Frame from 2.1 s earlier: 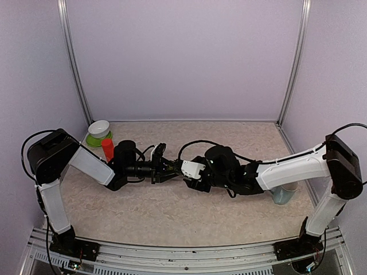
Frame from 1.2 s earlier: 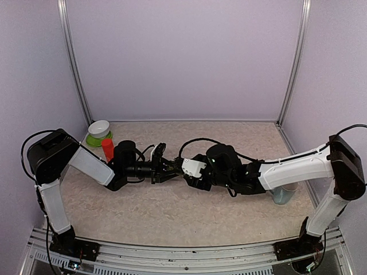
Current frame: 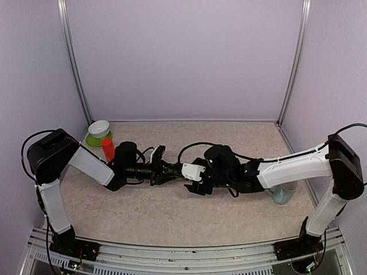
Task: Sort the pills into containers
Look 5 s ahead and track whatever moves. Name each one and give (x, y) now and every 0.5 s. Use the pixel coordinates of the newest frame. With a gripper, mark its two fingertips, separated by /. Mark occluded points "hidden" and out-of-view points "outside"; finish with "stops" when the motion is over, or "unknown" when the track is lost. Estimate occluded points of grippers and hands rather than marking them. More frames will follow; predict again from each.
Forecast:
robot's right gripper: (185, 186)/(190, 167) (186, 183)/(190, 168) (186, 181)/(189, 170) (186, 181)/(189, 169) (184, 179)/(190, 162) (185, 172)/(192, 154) (191, 160)/(201, 143) (190, 166)/(199, 149) (190, 172)/(197, 154) (196, 160)/(207, 143) (204, 141)/(220, 127)

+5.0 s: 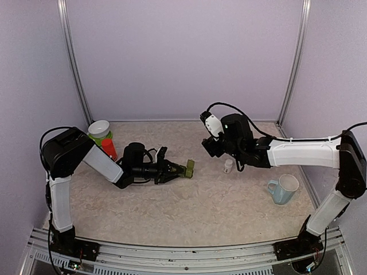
green pill organizer: (183, 170) (185, 174) (184, 177) (180, 175) (177, 174) stops
robot's left gripper: (181, 174)/(182, 171) (184, 178)/(187, 175) (182, 181)/(188, 175) (172, 173)/(184, 163) (161, 168)/(176, 161) (135, 142)/(154, 138) (108, 137)/(128, 132) (135, 139)/(156, 138) (136, 144)/(157, 143) (135, 147)/(156, 146) (131, 147)/(152, 146)
robot's right gripper: (204, 141)/(220, 127) (206, 143)/(223, 130) (207, 144)/(224, 131) (207, 144)/(223, 132) (206, 145)/(224, 131) (204, 148)/(224, 132) (205, 147)/(225, 132) (224, 149)/(243, 141) (223, 159)/(238, 154) (225, 165)/(231, 162) (208, 162)/(214, 158)

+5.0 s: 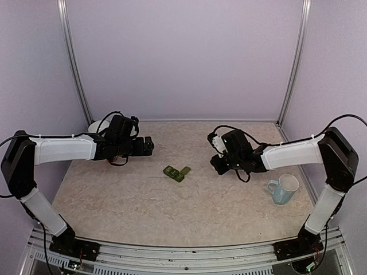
small white pill bottle: hidden (169, 183) (165, 192) (165, 193) (165, 193) (165, 193) (165, 193) (166, 193) (166, 192) (173, 176) (183, 165)
white bottle cap: hidden (170, 179) (165, 189) (165, 190) hidden hidden hidden hidden hidden hidden (177, 163)
robot's left gripper: (132, 147)/(153, 146) (114, 143)/(134, 138) (112, 147)/(133, 141) (118, 149)/(139, 145) (140, 163)/(161, 166) (158, 174)/(177, 183) (159, 182)/(174, 192) (159, 187)/(171, 194) (164, 190)/(169, 194) (169, 176)/(175, 179) (181, 160)/(185, 164)
robot's right gripper: (212, 162)/(217, 159) (167, 183)/(170, 177) (160, 198)/(163, 191) (161, 203)/(168, 184) (187, 174)/(200, 154) (203, 167)/(220, 152) (204, 166)/(222, 151) (204, 166)/(222, 152) (205, 166)/(223, 152) (198, 171)/(213, 154) (195, 175)/(198, 153)

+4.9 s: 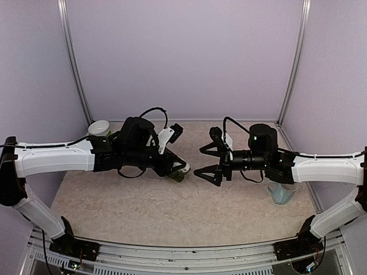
small white pill bottle: (182, 166) (188, 162) (190, 161) (190, 161) (189, 163) (187, 166) (187, 167) (187, 167) (188, 165) (192, 157) (191, 152)
white bottle cap: (176, 164) (181, 158) (183, 157) (183, 157) (182, 160) (180, 163) (179, 164) (180, 164) (181, 162) (185, 153) (184, 148)
robot's left gripper: (179, 160)/(184, 164) (185, 157)/(188, 163) (189, 157)/(191, 163) (189, 157)/(191, 163) (183, 152)/(190, 174) (176, 154)/(177, 177) (179, 157)/(179, 169) (181, 156)/(181, 170) (181, 157)/(182, 168) (184, 148)/(187, 153) (177, 145)/(188, 150)
robot's right gripper: (195, 172)/(201, 151) (197, 177)/(195, 155) (191, 173)/(189, 159) (191, 169)/(189, 162) (191, 170)/(189, 163) (190, 170)/(188, 164) (191, 172)/(188, 167) (191, 173)/(188, 168) (191, 173)/(188, 168) (192, 163)/(192, 157) (191, 158)/(193, 151)

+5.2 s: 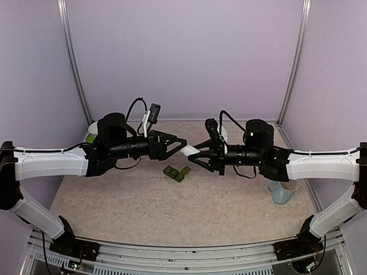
small white pill bottle: (190, 151) (185, 152) (184, 150) (185, 150) (187, 150) (189, 150) (190, 150) (194, 151) (204, 150) (210, 144) (211, 144)
white bottle cap: (183, 147) (178, 147) (177, 146) (178, 145) (179, 145) (179, 145) (178, 144) (174, 140) (165, 142) hidden hidden
robot's left gripper: (176, 138)/(186, 143) (186, 139)/(189, 142) (187, 137)/(188, 140) (185, 140)/(187, 142) (184, 141)/(186, 143) (183, 142)/(185, 143) (183, 142)/(184, 143) (178, 138)/(180, 137) (162, 145)/(166, 144) (148, 166)/(154, 166) (146, 178)/(152, 178)
robot's right gripper: (189, 158)/(191, 151) (182, 159)/(185, 153) (182, 156)/(185, 151) (183, 154)/(187, 149) (185, 154)/(189, 149) (186, 154)/(190, 149) (187, 155)/(191, 149) (191, 156)/(195, 150) (202, 154)/(206, 147) (208, 149)/(212, 142) (208, 151)/(212, 143)

